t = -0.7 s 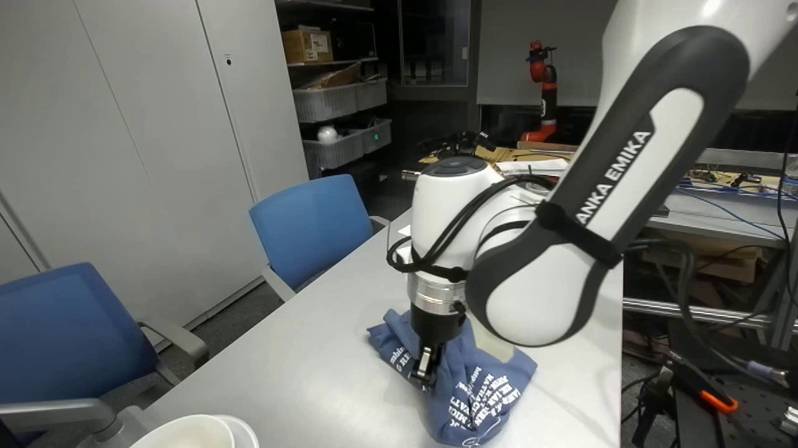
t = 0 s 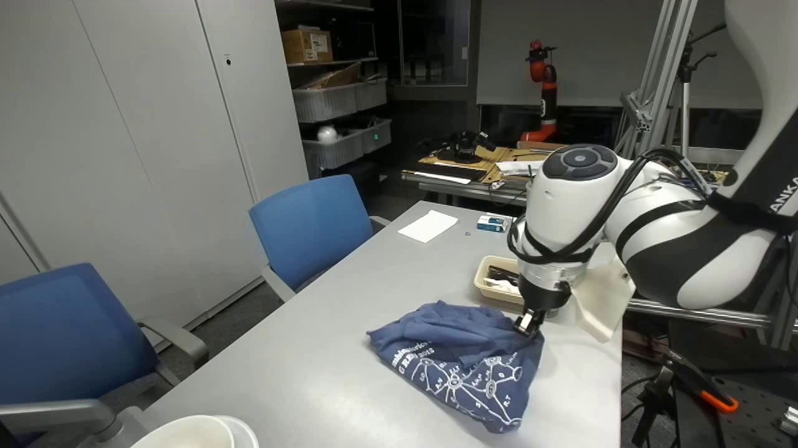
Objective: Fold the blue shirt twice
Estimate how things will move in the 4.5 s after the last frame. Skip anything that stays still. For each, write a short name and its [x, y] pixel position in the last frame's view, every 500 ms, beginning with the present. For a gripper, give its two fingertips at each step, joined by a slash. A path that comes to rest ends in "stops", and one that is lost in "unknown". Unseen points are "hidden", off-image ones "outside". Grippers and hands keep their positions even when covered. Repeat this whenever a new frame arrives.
gripper: [530, 332]/[529, 334] [563, 329]/[548, 353] [544, 330]/[526, 369] [543, 334]/[534, 378] [543, 335]/[535, 379] [539, 334]/[528, 376] [535, 276]/[521, 312] [543, 206]/[526, 237] stops

